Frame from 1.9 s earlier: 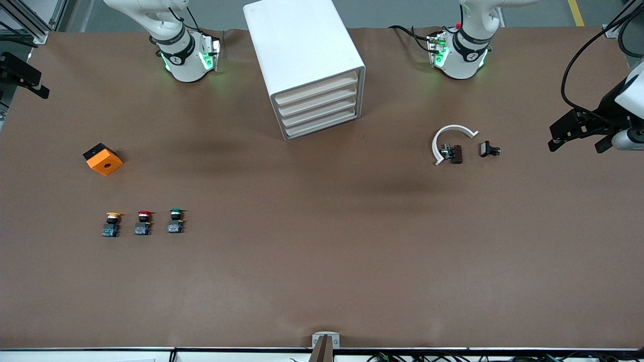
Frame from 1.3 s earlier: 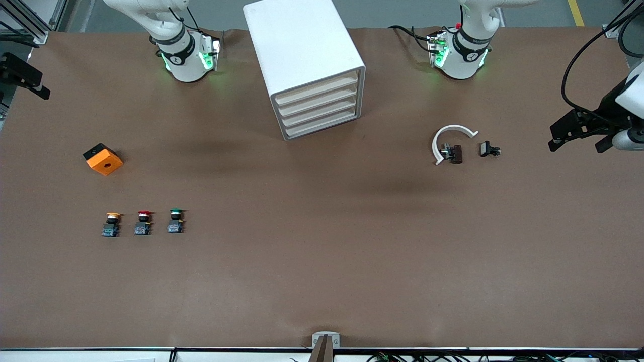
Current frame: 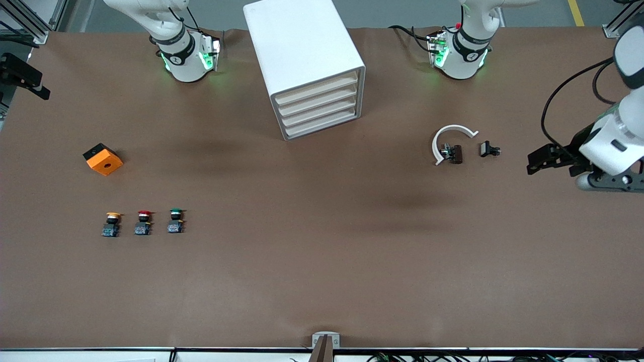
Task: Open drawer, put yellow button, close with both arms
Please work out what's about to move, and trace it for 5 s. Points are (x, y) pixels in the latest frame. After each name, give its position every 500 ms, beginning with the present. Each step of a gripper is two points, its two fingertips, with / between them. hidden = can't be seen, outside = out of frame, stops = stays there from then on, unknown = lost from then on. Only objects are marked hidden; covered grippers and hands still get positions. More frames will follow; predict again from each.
robot's left gripper: (528, 172)/(567, 174) (494, 192)/(528, 194) (465, 201)/(497, 201) (443, 195)/(472, 187) (408, 192)/(429, 171) (387, 188)/(402, 161) (369, 163)/(379, 136) (361, 137)/(368, 114) (352, 119)/(357, 98) (347, 105)/(350, 91) (346, 96)/(348, 85)
robot's right gripper: (3, 98)/(47, 96) (3, 98)/(47, 96) outside/(38, 94) (2, 114)/(43, 115) (22, 165)/(60, 166) (50, 205)/(84, 206) (68, 226)/(97, 226) (86, 230)/(114, 230) (92, 229)/(119, 229) (96, 229)/(122, 230) (101, 229)/(120, 230)

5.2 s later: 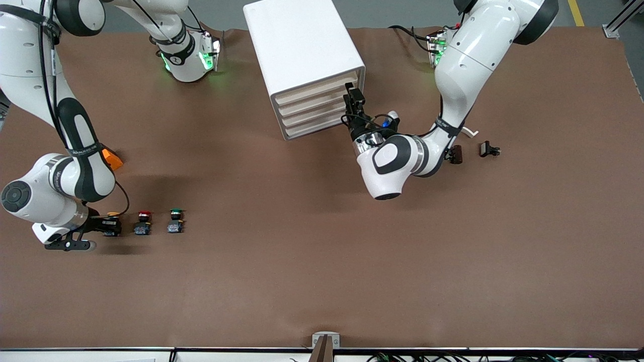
yellow push button: (112, 224) (110, 221) (102, 202) (94, 183) (95, 167) (133, 162) (183, 153) (221, 142) (259, 132) (294, 122) (319, 113)
white cabinet drawer: (308, 58) (308, 58) (308, 58) (308, 58) (308, 58) (310, 65) (315, 80) (318, 90) (321, 99) stops
robot's left gripper: (345, 93)/(347, 82) (345, 80)/(346, 70) (346, 77)/(347, 69) (344, 71)/(344, 69) (345, 71)/(345, 70) (346, 74)/(346, 73) (355, 99)/(355, 97) (357, 113)/(358, 111) (356, 124)/(358, 110) (356, 139)/(366, 116) (365, 150)/(382, 126)
robot's right gripper: (105, 230)/(117, 230) (103, 226)/(114, 226) (92, 210)/(104, 212) (83, 193)/(96, 196) (86, 171)/(99, 175) (125, 166)/(138, 171) (172, 156)/(183, 164) (206, 146)/(216, 156) (252, 132)/(261, 142) (285, 122)/(293, 133) (309, 113)/(315, 124)

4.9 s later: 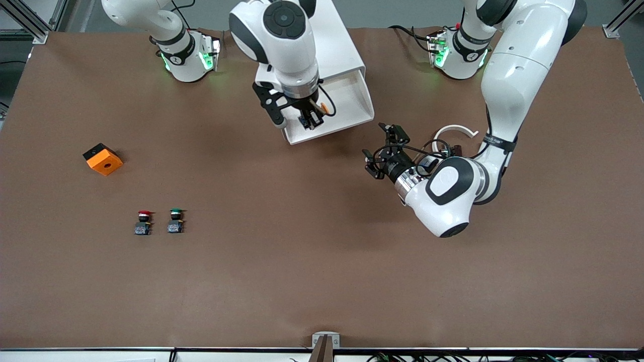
yellow push button: (316, 115) (331, 107) (340, 105) (339, 109) (339, 108) (339, 108) hidden hidden hidden hidden hidden
white cabinet drawer: (321, 99) (321, 99) (321, 99) (321, 99) (321, 99) (321, 99) (321, 99) (321, 99) (319, 92) (315, 81) (312, 72)
robot's left gripper: (364, 148)/(379, 124) (366, 161)/(387, 140) (362, 170)/(387, 153) (355, 183)/(382, 169) (339, 184)/(368, 173) (324, 172)/(352, 161) (323, 162)/(351, 152) (319, 149)/(347, 141) (316, 134)/(344, 128) (311, 125)/(339, 120) (306, 117)/(333, 110)
robot's right gripper: (305, 116)/(312, 126) (321, 107)/(327, 117) (332, 103)/(338, 113) (330, 96)/(341, 117) (311, 101)/(331, 124) (237, 121)/(269, 139) (140, 136)/(179, 141) (73, 146)/(114, 146) (41, 146)/(83, 148) (35, 146)/(77, 148) (18, 130)/(61, 137)

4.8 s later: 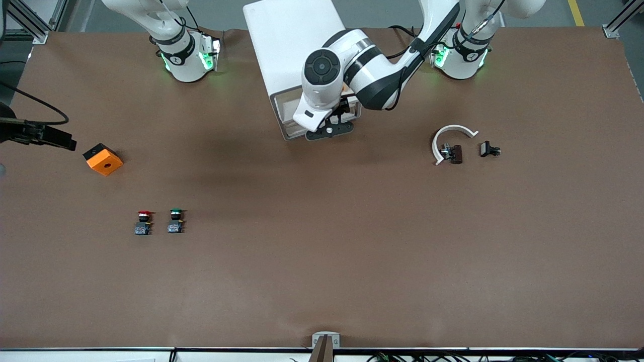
white cabinet drawer: (313, 74) (311, 67) (309, 60) stops
robot's left gripper: (308, 121)/(335, 114) (303, 113)/(330, 105) (300, 109)/(326, 100) (299, 108)/(325, 98) (298, 106)/(323, 96) (297, 106)/(322, 95) (298, 106)/(323, 95) (301, 127)/(326, 115) (318, 148)/(343, 136) (358, 158)/(387, 147) (414, 151)/(447, 145)
robot's right gripper: (30, 139)/(72, 145) outside/(42, 126) (0, 110)/(44, 115) (9, 92)/(51, 97) (11, 96)/(55, 98) (4, 99)/(49, 99) stops

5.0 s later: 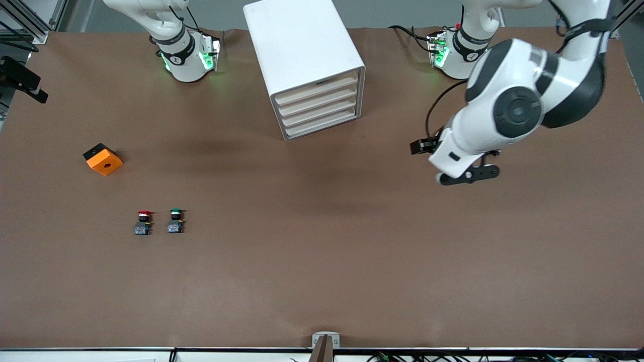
robot's left gripper: (418, 150)/(452, 144) (469, 136)/(505, 136) (491, 128)/(527, 130) (503, 127)/(539, 128) (514, 142)/(552, 143) (519, 162)/(560, 164) (528, 164)/(569, 166) (539, 153)/(581, 154) (535, 136)/(577, 137) (533, 129)/(574, 129) (533, 129)/(574, 129)

